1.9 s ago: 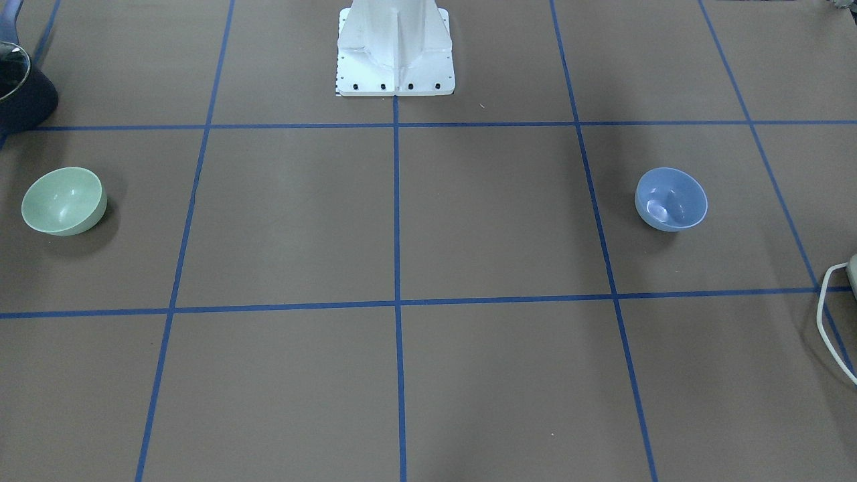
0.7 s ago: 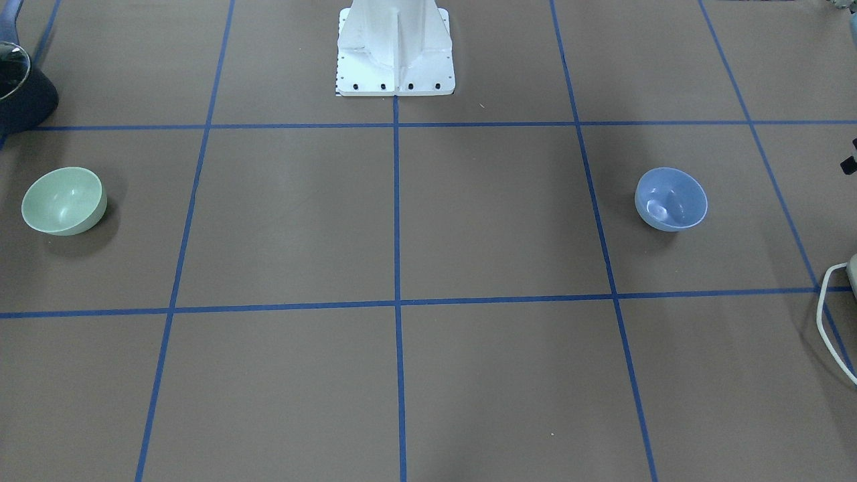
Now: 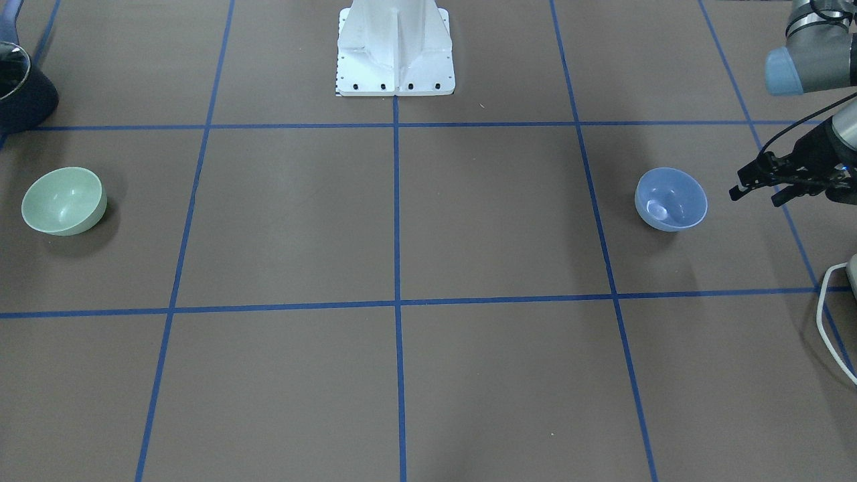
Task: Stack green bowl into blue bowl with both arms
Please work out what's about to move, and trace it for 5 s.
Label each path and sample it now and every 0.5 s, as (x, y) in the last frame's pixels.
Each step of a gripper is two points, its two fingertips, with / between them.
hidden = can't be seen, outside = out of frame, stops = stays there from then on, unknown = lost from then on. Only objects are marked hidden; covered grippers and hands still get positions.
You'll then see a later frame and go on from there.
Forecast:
blue bowl: (671, 199) (671, 199) (671, 199) (671, 199) (669, 199) (666, 200) (642, 211) (574, 221) (506, 228) (442, 224) (410, 222)
robot's left gripper: (777, 203)/(736, 197) (750, 201)/(713, 194) (723, 197)/(690, 192) (715, 199)/(693, 196) (709, 202)/(692, 199) (701, 204)/(694, 204) (681, 211)/(679, 211) (633, 228)/(632, 228) (532, 222)/(530, 222) (471, 215)/(469, 215) (439, 221)/(437, 221)

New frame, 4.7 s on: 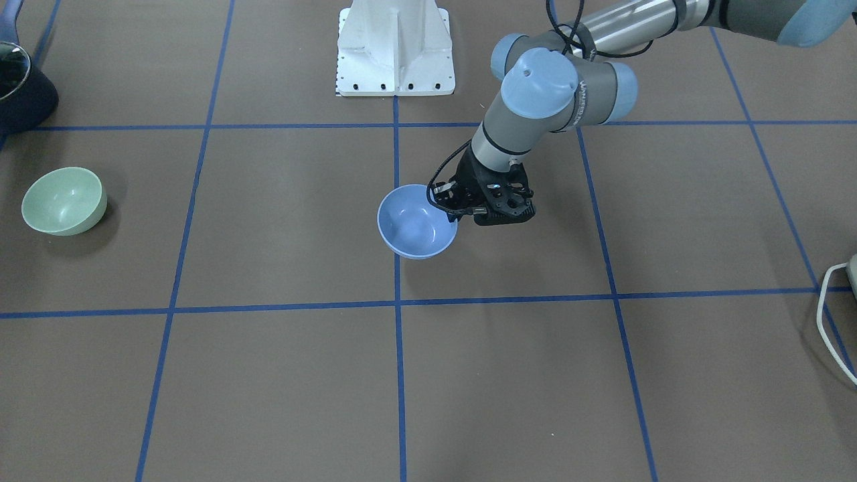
blue bowl: (416, 222) (406, 222) (396, 221) stops
robot's left gripper: (455, 219)/(453, 220) (436, 220)/(434, 220) (432, 221)/(429, 221) (449, 218)/(423, 215) (521, 225)/(476, 217) (637, 255)/(586, 244) (728, 265)/(674, 251) (744, 265)/(691, 252) stops
robot's right gripper: outside outside outside outside outside outside outside (9, 178)/outside (28, 188)/outside (37, 196)/(4, 214) (40, 208)/(16, 221)

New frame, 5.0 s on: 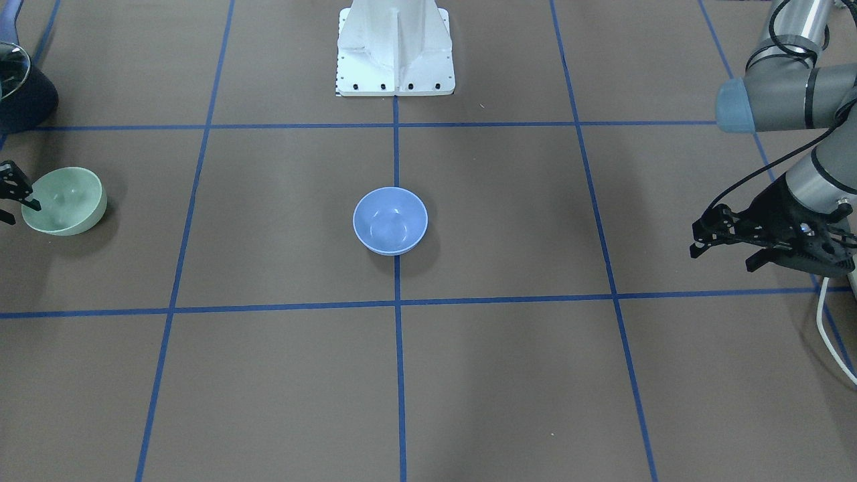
green bowl: (64, 201) (69, 202) (74, 204) (108, 208) (170, 214) (232, 221) (291, 213) (350, 201) (382, 199) (391, 204) (390, 206)
robot's right gripper: (40, 207)/(15, 220) (40, 218)/(29, 224) (44, 224)/(42, 225) (53, 224)/(51, 225) (104, 237)/(101, 238) (197, 237)/(194, 238) (270, 230)/(268, 231) (330, 213)/(327, 214) (350, 214)/(347, 215) (357, 216)/(355, 217) (357, 218)/(354, 219)

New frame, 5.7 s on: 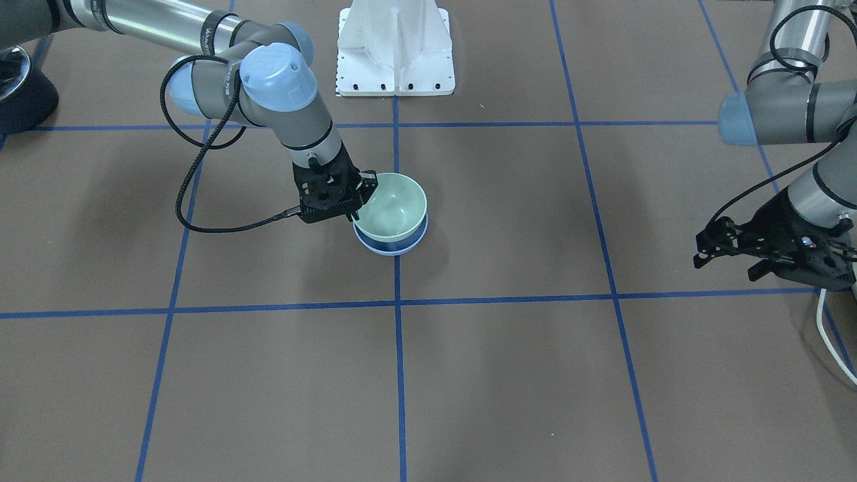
robot's left gripper: (748, 276)/(697, 264) (749, 277)/(698, 265) (749, 277)/(698, 264) (749, 277)/(698, 264) (749, 277)/(698, 264) (749, 277)/(698, 264) (748, 277)/(697, 265) (748, 279)/(696, 266) (782, 282)/(727, 268) outside/(808, 255) outside
robot's right gripper: (357, 220)/(354, 221) (360, 222)/(357, 222) (359, 226)/(356, 226) (357, 228)/(355, 229) (361, 228)/(354, 230) (372, 224)/(340, 232) (386, 219)/(339, 235) (378, 223)/(332, 245) (306, 250)/(255, 267) (201, 263)/(143, 275) (63, 227)/outside

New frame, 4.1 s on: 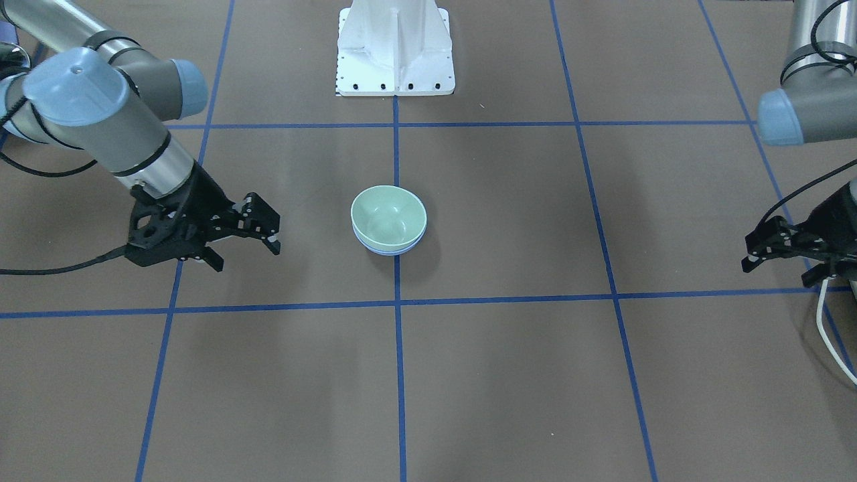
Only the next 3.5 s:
robot's left gripper: (805, 282)/(749, 267) outside/(828, 249) outside outside outside stops
robot's right gripper: (274, 255)/(221, 270) (165, 262)/(105, 271) (24, 210)/outside outside outside outside outside outside

